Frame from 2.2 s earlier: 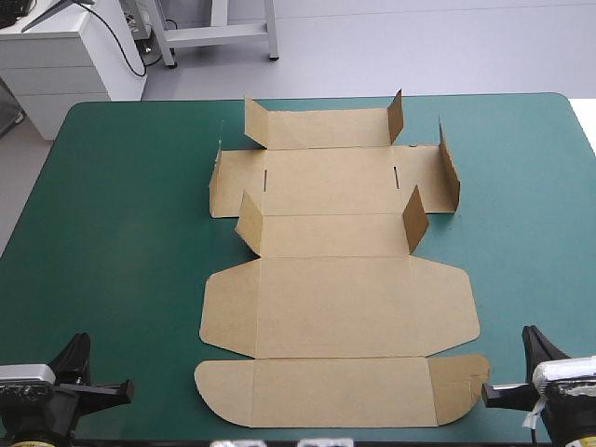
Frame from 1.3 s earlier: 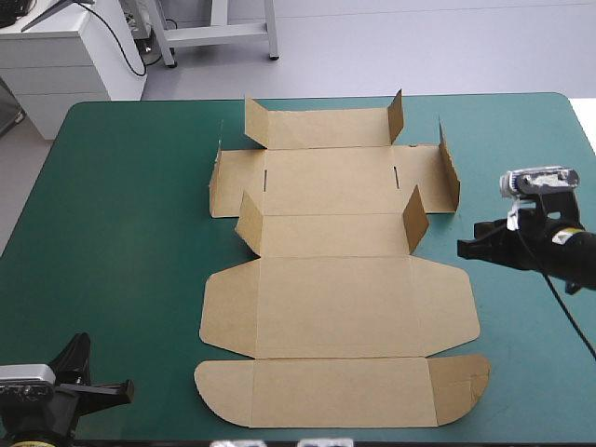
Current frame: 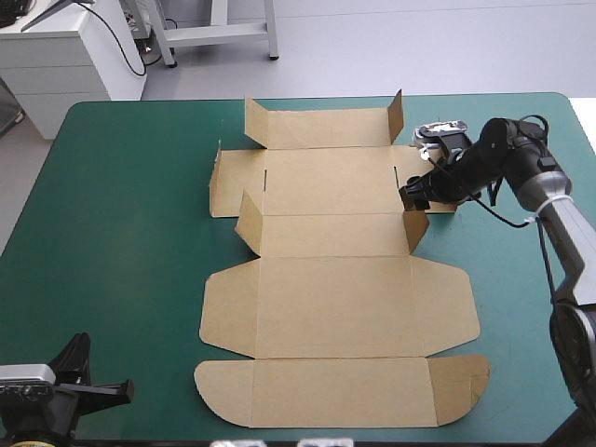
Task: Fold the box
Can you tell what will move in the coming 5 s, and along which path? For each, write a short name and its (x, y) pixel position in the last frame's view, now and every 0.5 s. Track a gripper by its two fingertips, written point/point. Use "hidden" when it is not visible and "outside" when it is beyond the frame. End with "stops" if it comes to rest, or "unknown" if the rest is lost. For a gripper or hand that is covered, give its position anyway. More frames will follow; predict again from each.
brown cardboard box: (336, 271) (336, 271) (340, 272) (338, 284) (339, 284) (329, 284) (324, 287) stops
left gripper: (78, 334)/(87, 334) (78, 334)/(87, 334) (78, 334)/(87, 334) (78, 334)/(87, 334) (78, 334)/(87, 334) (78, 334)/(87, 334) (78, 334)/(87, 334) (78, 334)/(87, 334) (81, 331)/(89, 331) (99, 313)/(104, 316) (130, 282)/(130, 287)
right gripper: (407, 207)/(426, 207) (403, 220)/(427, 219) (413, 225)/(420, 222) (384, 206)/(388, 203) (357, 193)/(358, 189) (332, 193)/(332, 189) (328, 196)/(330, 187) (381, 202)/(386, 193) (449, 219)/(457, 212) (474, 249)/(482, 243) (477, 254)/(484, 247)

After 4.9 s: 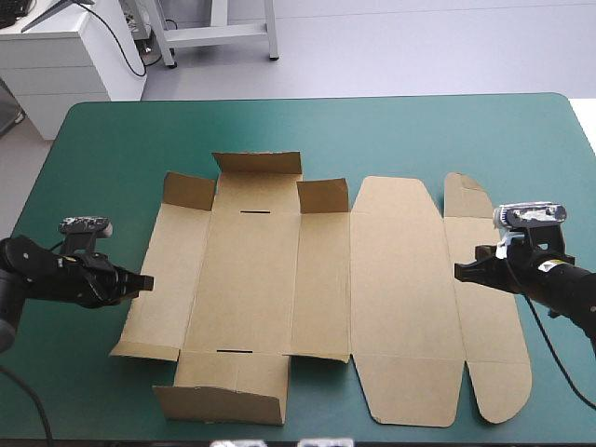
brown cardboard box: (324, 289) (324, 289) (324, 289) (324, 289) (325, 289) (332, 288) (332, 288) (333, 288) (332, 288) (320, 286) (305, 288)
left gripper: (137, 291)/(137, 295) (107, 251)/(107, 259) (123, 257)/(107, 271) (147, 268)/(120, 282) (165, 267)/(143, 280) (172, 271)/(149, 282) (177, 275)/(152, 288) (192, 272)/(173, 285) (190, 263)/(183, 267) (201, 215)/(197, 219) (238, 171)/(238, 177)

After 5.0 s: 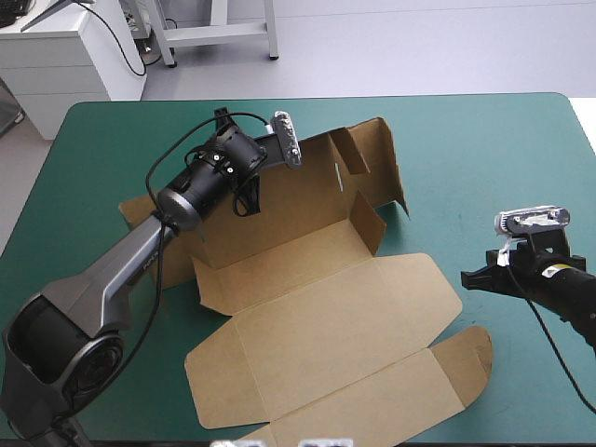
brown cardboard box: (305, 288) (325, 297) (329, 303) (330, 306) stops
left gripper: (238, 171)/(238, 177) (270, 177)/(270, 182) (282, 185)/(282, 191) (288, 187)/(288, 194) stops
right gripper: (486, 258)/(492, 251) (486, 258)/(492, 251) (488, 244)/(492, 237) (497, 178)/(500, 172) (476, 163)/(479, 158) (447, 166)/(450, 162) (441, 191)/(444, 187) (437, 221)/(439, 216) (416, 249)/(418, 244) (403, 259)/(405, 253) (395, 254)/(398, 248)

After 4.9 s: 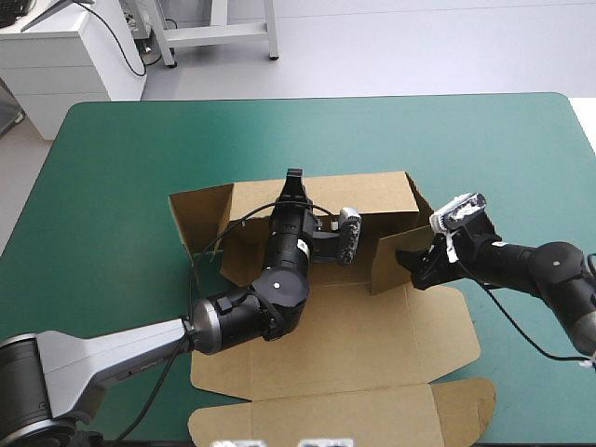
brown cardboard box: (327, 310) (328, 309) (329, 308) (330, 307) (331, 306) (336, 291) (341, 273) (339, 267) (340, 264) (340, 264) (338, 272)
left gripper: (292, 188)/(292, 195) (292, 188)/(292, 194) (291, 187)/(291, 194) (295, 187)/(295, 194) (294, 187)/(294, 194) (309, 191)/(308, 208) (326, 196)/(324, 226) (327, 217)/(323, 246) (298, 300)/(301, 302) (218, 272)/(220, 261) (130, 212)/(126, 211)
right gripper: (396, 256)/(399, 250) (392, 244)/(396, 239) (387, 232)/(393, 228) (385, 228)/(406, 221) (398, 220)/(413, 217) (402, 203)/(413, 200) (404, 183)/(412, 181) (398, 177)/(406, 175) (397, 174)/(405, 172) (398, 173)/(406, 171) (403, 178)/(411, 177)

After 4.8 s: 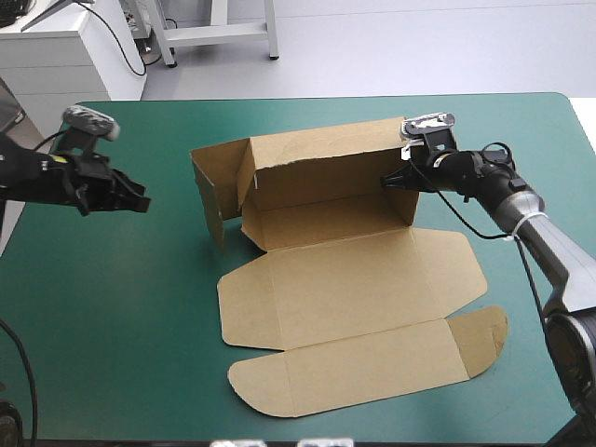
brown cardboard box: (340, 264) (336, 284) (331, 300) (331, 301) (335, 295) (337, 292) (337, 290) (337, 290) (344, 291) (359, 278) (356, 250)
left gripper: (147, 204)/(141, 197) (107, 223)/(107, 229) (111, 219)/(111, 226) (115, 216)/(115, 224) (116, 216)/(116, 223) stops
right gripper: (399, 173)/(407, 171) (409, 184)/(417, 183) (409, 201)/(417, 200) (404, 201)/(412, 200) (397, 194)/(406, 192) (391, 190)/(413, 189) (387, 200)/(420, 199) (388, 208)/(416, 206) (393, 207)/(409, 204) (408, 189)/(418, 186) (422, 160)/(431, 157)

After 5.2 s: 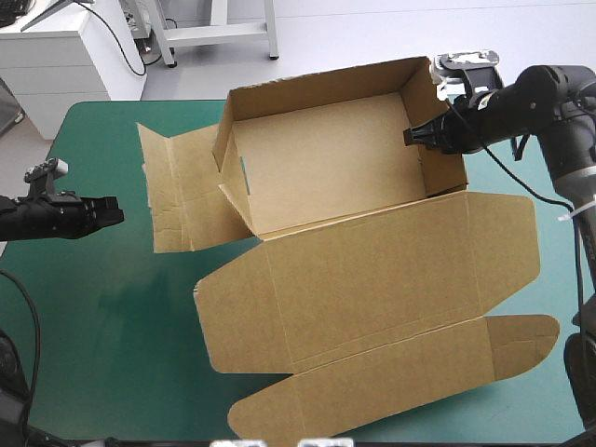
brown cardboard box: (348, 237) (357, 225) (362, 226) (368, 229) (374, 233) (367, 237) (356, 243) (349, 246) (346, 249) (354, 255) (339, 253)
left gripper: (122, 212)/(122, 220) (190, 206)/(189, 214) (237, 186)/(234, 197) (252, 178)/(248, 192) (261, 173)/(255, 192) (257, 174)/(251, 192) (252, 183)/(245, 198) (258, 181)/(248, 199) (258, 185)/(246, 203) (251, 197)/(240, 208) (238, 192)/(229, 197)
right gripper: (426, 147)/(435, 144) (422, 139)/(430, 136) (425, 145)/(434, 142) (429, 147)/(437, 145) (431, 149)/(440, 146) (419, 150)/(427, 147) (400, 154)/(409, 151) (393, 157)/(402, 154) (387, 159)/(395, 156) (389, 161)/(398, 159) (389, 164)/(398, 161)

